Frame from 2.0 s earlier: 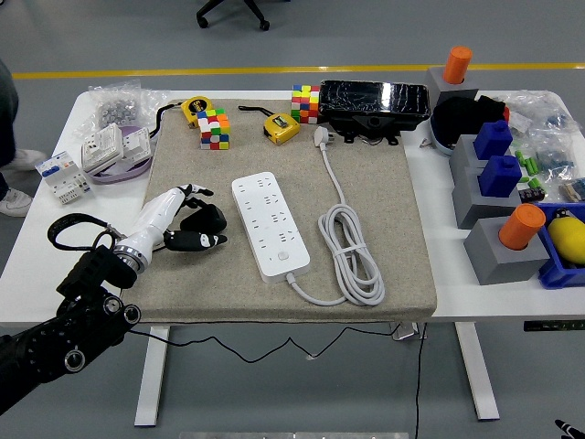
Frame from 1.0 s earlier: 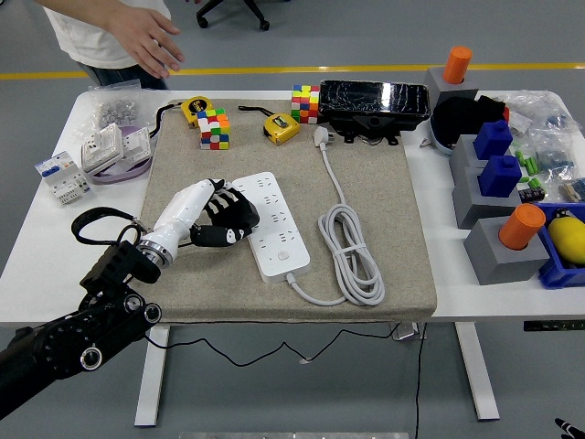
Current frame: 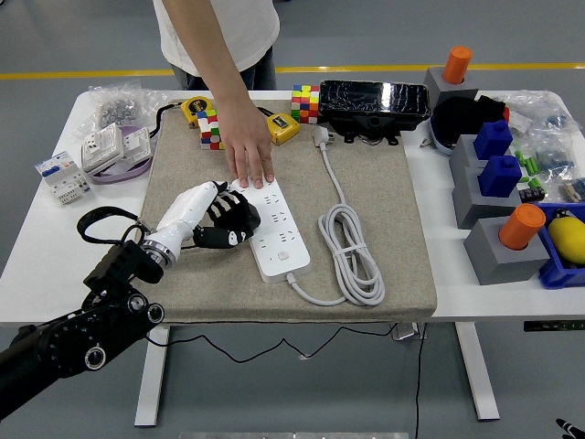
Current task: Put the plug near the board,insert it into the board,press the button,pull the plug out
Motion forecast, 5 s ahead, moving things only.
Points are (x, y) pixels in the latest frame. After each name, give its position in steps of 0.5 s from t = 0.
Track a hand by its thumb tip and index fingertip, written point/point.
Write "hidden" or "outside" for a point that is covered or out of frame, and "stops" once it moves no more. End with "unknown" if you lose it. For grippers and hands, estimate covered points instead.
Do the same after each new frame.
left robot hand: (253, 233)/(244, 200) (252, 236)/(243, 203) (258, 234)/(249, 187) (288, 228)/(280, 175) (287, 284)/(295, 241) (277, 297)/(291, 250) (275, 293)/(288, 257) (275, 288)/(288, 257) (275, 281)/(288, 250) (278, 253)/(286, 217) (257, 220)/(252, 181)
human hand on the left: (269, 154)/(271, 181) (269, 154)/(271, 182) (268, 154)/(271, 182) (267, 154)/(271, 182) (267, 154)/(271, 182) (267, 154)/(271, 182) (267, 154)/(271, 182) (267, 154)/(271, 182) (270, 153)/(272, 182) (280, 150)/(275, 184) (272, 155)/(276, 185)

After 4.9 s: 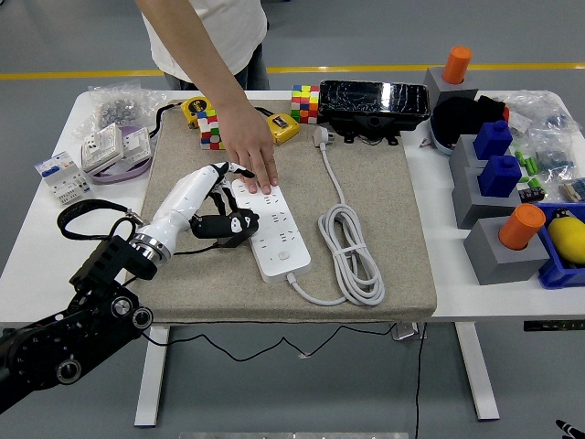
left robot hand: (259, 217)/(254, 177) (251, 231)/(241, 199) (252, 231)/(243, 199) (253, 228)/(246, 196) (253, 229)/(247, 196) (253, 233)/(248, 203) (258, 234)/(253, 204) (268, 231)/(262, 203) (277, 224)/(272, 197) (279, 219)/(273, 192) (284, 218)/(278, 192)

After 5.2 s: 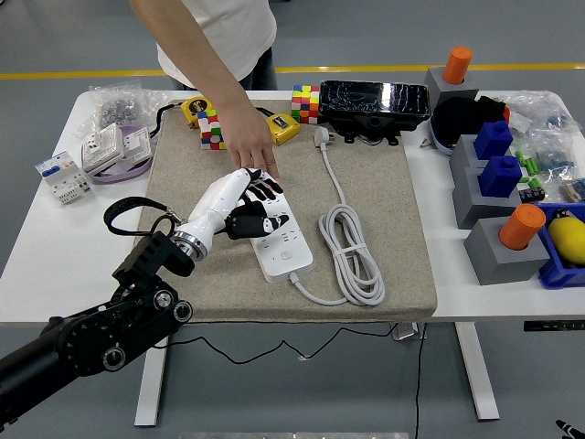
left robot hand: (289, 218)/(282, 192) (288, 214)/(283, 189) (289, 223)/(285, 192) (281, 286)/(289, 243) (274, 294)/(288, 250) (272, 297)/(289, 253) (282, 282)/(295, 236) (291, 251)/(297, 221) (288, 275)/(294, 249) (283, 289)/(292, 251) (279, 295)/(289, 253)
human hand on the right: outside outside (341, 21)/(349, 29) (336, 13)/(345, 24) (324, 25)/(326, 32) (318, 29)/(322, 37) stops

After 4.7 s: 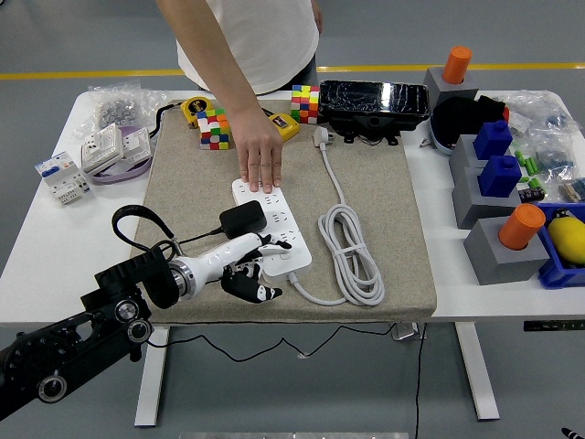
black power adapter plug: (243, 219) (243, 219) (243, 219) (243, 219) (243, 219) (243, 219) (246, 222) (245, 210) (227, 217) (208, 228) (205, 229)
left robot hand: (282, 292)/(291, 247) (278, 297)/(288, 257) (279, 297)/(289, 257) (280, 223)/(282, 192) (272, 222)/(262, 176) (265, 233)/(253, 185) (265, 233)/(254, 195) (264, 218)/(253, 184) (245, 225)/(237, 193) (228, 234)/(220, 198) (222, 217)/(210, 170)
human hand on the left: (280, 158)/(278, 187) (280, 158)/(278, 187) (280, 158)/(278, 187) (279, 158)/(277, 187) (280, 158)/(278, 187) (280, 158)/(278, 187) (279, 158)/(279, 187) (277, 159)/(280, 187) (172, 82)/(171, 99) (74, 10)/(68, 16) (95, 30)/(90, 42)
human hand on the right: (316, 27)/(320, 35) (317, 27)/(321, 36) (317, 27)/(321, 36) (317, 27)/(321, 35) (317, 27)/(321, 35) (317, 27)/(321, 35) (313, 16)/(316, 25) outside outside (259, 55)/(263, 65) outside

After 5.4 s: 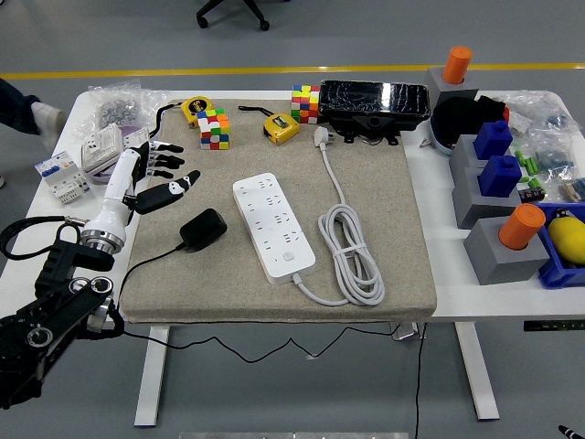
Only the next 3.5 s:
left robot hand: (199, 172)/(183, 150) (192, 161)/(180, 142) (189, 158)/(178, 140) (192, 158)/(180, 140) (194, 153)/(182, 134) (198, 150)/(186, 131) (206, 156)/(195, 136) (211, 162)/(200, 142)

